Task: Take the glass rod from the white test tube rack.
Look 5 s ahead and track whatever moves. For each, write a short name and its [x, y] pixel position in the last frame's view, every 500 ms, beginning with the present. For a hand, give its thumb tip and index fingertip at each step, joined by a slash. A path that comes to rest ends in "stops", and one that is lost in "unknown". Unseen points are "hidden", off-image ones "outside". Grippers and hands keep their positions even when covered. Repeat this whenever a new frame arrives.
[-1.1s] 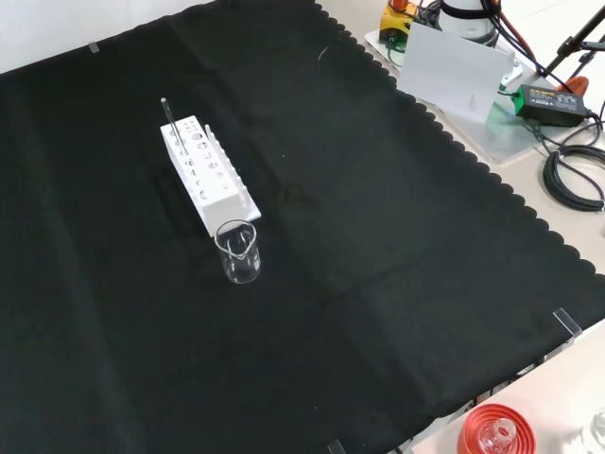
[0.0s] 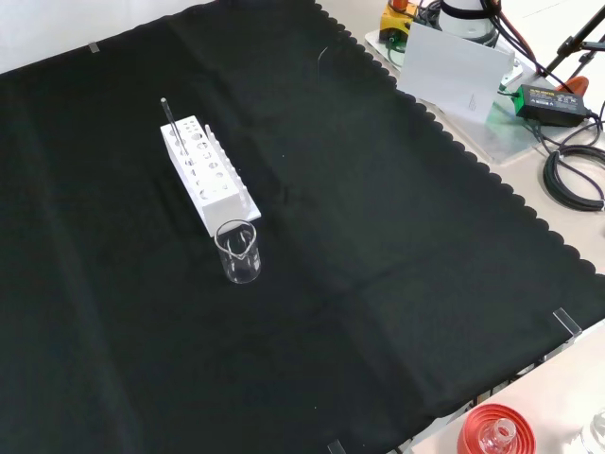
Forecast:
white five-fingered robot hand: outside outside outside [213, 17]/[135, 5] [206, 32]/[128, 25] [196, 58]/[115, 59] [190, 65]/[112, 69] [181, 79]/[108, 86] [187, 89]/[117, 98] [190, 97]/[124, 108] [192, 104]/[133, 117]

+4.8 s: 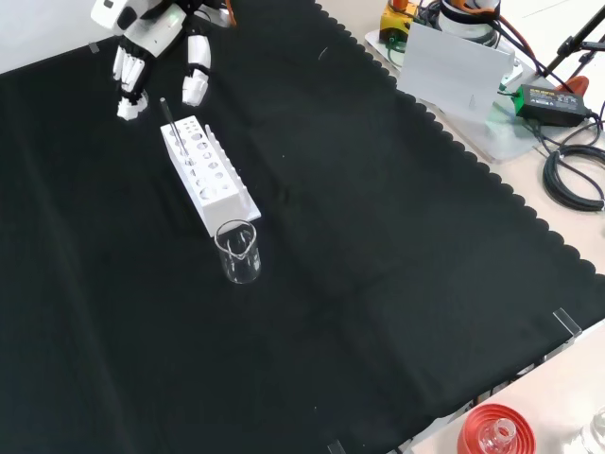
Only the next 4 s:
clear glass rod: [182, 145] [182, 145] [182, 145] [182, 145] [182, 144] [185, 141] [188, 135] [194, 123] [197, 104]
white five-fingered robot hand: [191, 101]/[128, 114] [195, 109]/[140, 122] [192, 114]/[147, 126] [186, 118]/[152, 130] [178, 119]/[161, 125] [184, 117]/[172, 121] [192, 112]/[179, 114] [200, 98]/[187, 101] [204, 77]/[190, 78]

